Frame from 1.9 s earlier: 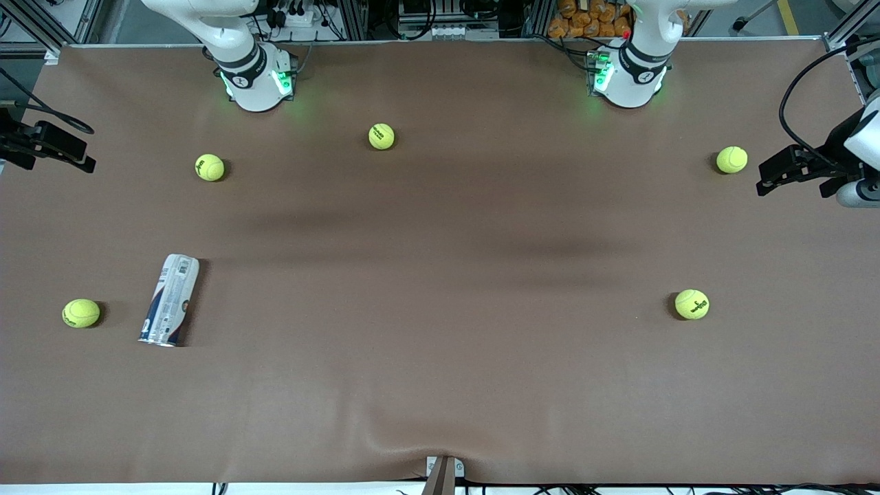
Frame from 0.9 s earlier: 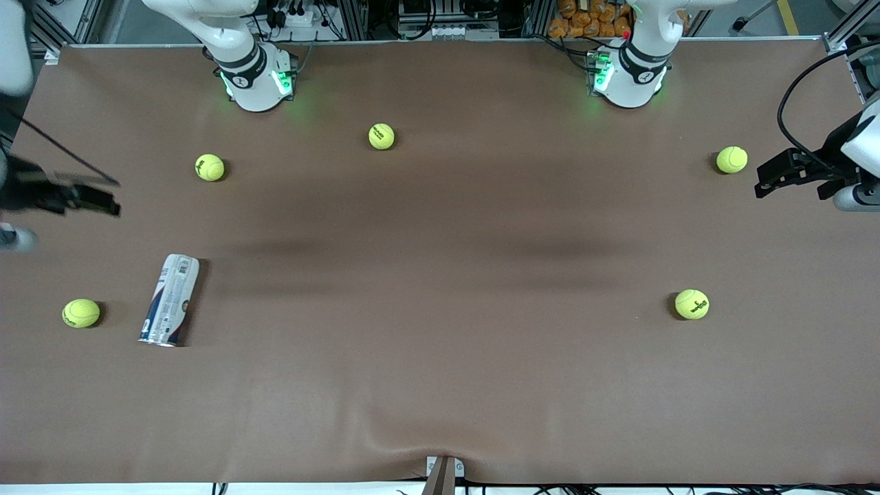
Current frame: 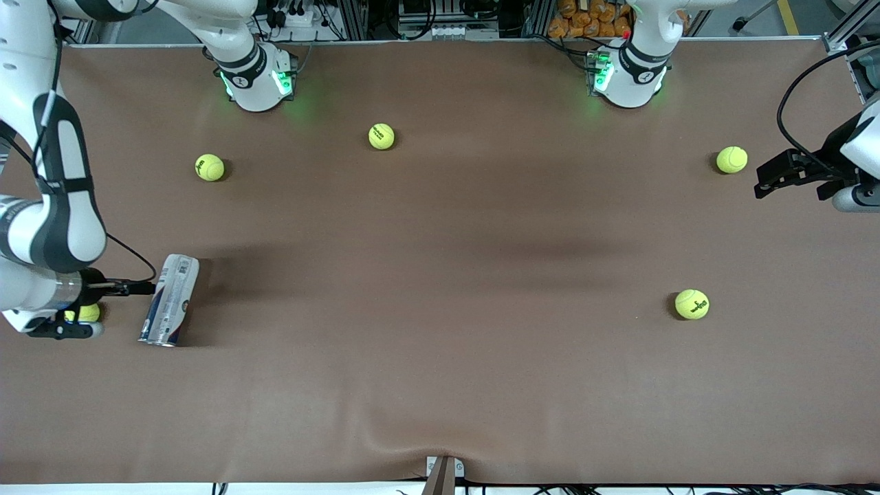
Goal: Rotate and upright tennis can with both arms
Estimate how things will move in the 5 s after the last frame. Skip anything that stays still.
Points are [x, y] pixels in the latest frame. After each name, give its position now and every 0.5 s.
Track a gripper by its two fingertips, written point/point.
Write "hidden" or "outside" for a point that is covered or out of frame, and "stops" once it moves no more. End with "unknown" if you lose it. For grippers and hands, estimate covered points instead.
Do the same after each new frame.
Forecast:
white and blue tennis ball can: [169, 300] [169, 300] [170, 298] [199, 301] [227, 304] [287, 301] [388, 281] [416, 266] [423, 274] [424, 288] [424, 296]
robot's left gripper: [759, 194]/[817, 195] [758, 194]/[816, 195] [756, 193]/[813, 194] [755, 193]/[812, 195] [755, 193]/[812, 195] [754, 193]/[812, 195] [754, 193]/[812, 195] [754, 193]/[811, 195] [753, 193]/[811, 195] [751, 195]/[808, 196] [721, 204]/[770, 207]
robot's right gripper: [113, 288]/[151, 289] [141, 299]/[176, 298] [151, 297]/[185, 297] [158, 298]/[189, 295] [183, 303]/[209, 294] [272, 309]/[296, 285] [368, 304]/[375, 272] [417, 280]/[413, 253] [424, 285]/[418, 253] [429, 268]/[428, 231] [355, 290]/[378, 253]

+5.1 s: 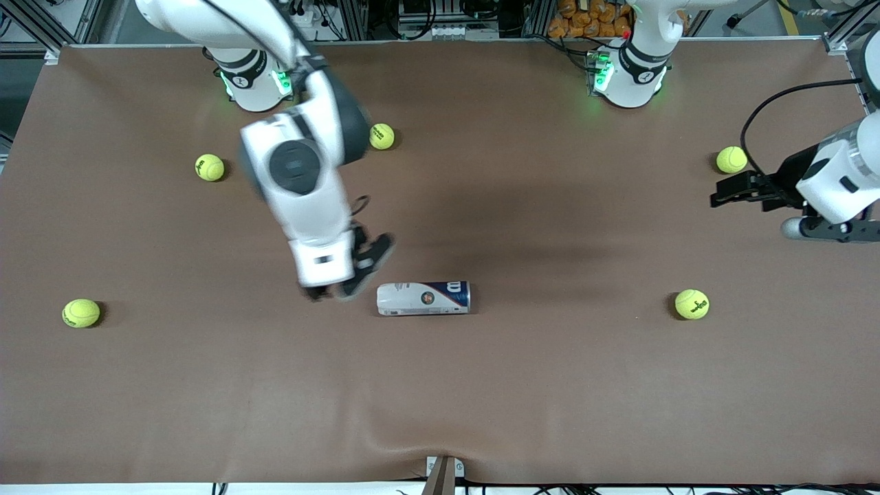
robot's left gripper: [714, 203]/[762, 206] [653, 221]/[686, 225] [592, 250]/[612, 248] [550, 277]/[564, 277] [517, 289]/[529, 290] [493, 294]/[504, 295] [483, 295]/[493, 296] [473, 299]/[483, 300] [457, 298]/[468, 301] [452, 299]/[463, 302] [452, 301]/[454, 302]
robot's right gripper: [331, 294]/[359, 258] [168, 294]/[214, 269] [64, 242]/[117, 226] [62, 175]/[119, 173] [43, 165]/[103, 161] [27, 157]/[80, 161] [23, 157]/[80, 160] [20, 156]/[77, 160] stops

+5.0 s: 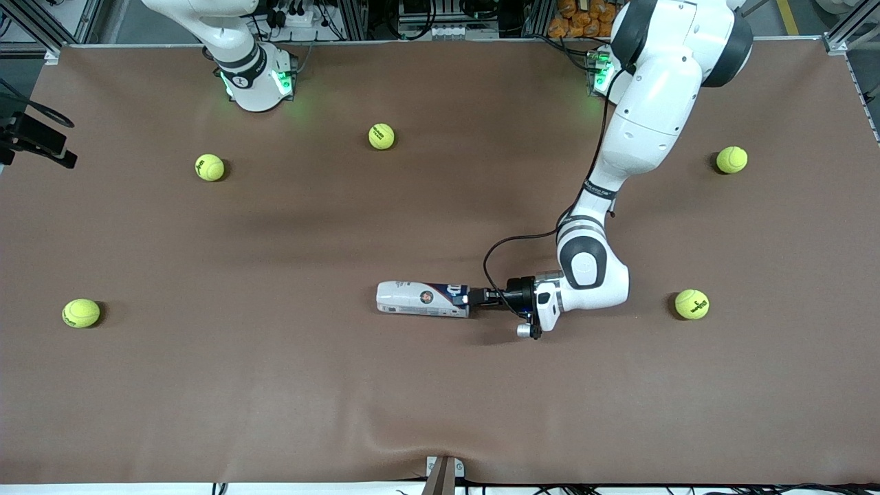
white and blue tennis ball can: [424, 298] [417, 289] [410, 280] [409, 270] [417, 256] [425, 243] [437, 232] [444, 224] stops
robot's left gripper: [452, 301]/[454, 302] [432, 298]/[433, 298] [427, 288]/[427, 288] [427, 277]/[429, 277] [423, 268]/[425, 267] [423, 243]/[425, 243] [435, 228]/[437, 228] [432, 220]/[433, 220] [437, 222]/[439, 221] [435, 223]/[437, 222] [430, 225]/[434, 224]

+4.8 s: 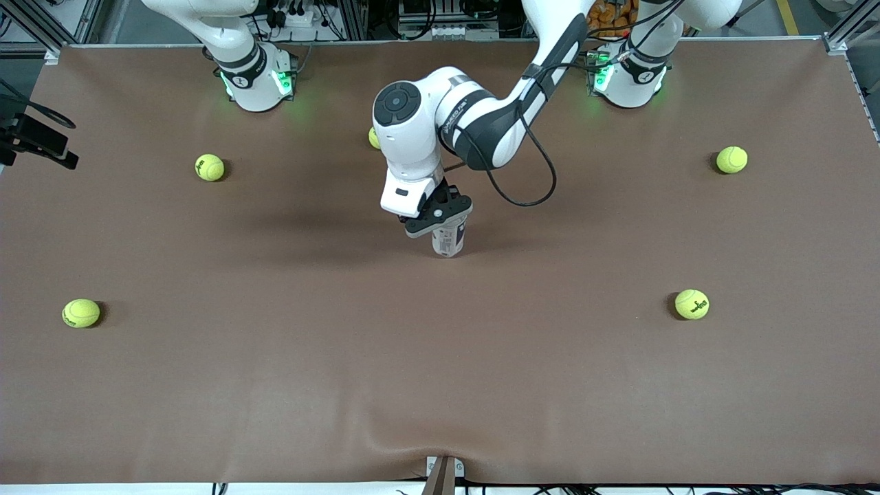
robot's left gripper: [433, 223]/[434, 223] [427, 227]/[437, 222] [413, 228]/[443, 215] [417, 226]/[456, 208] [463, 234]/[508, 217] [526, 267]/[572, 249] [607, 293]/[654, 278] [696, 263]/[749, 251] [724, 213]/[780, 203] [732, 193]/[789, 186] [730, 198]/[786, 192]

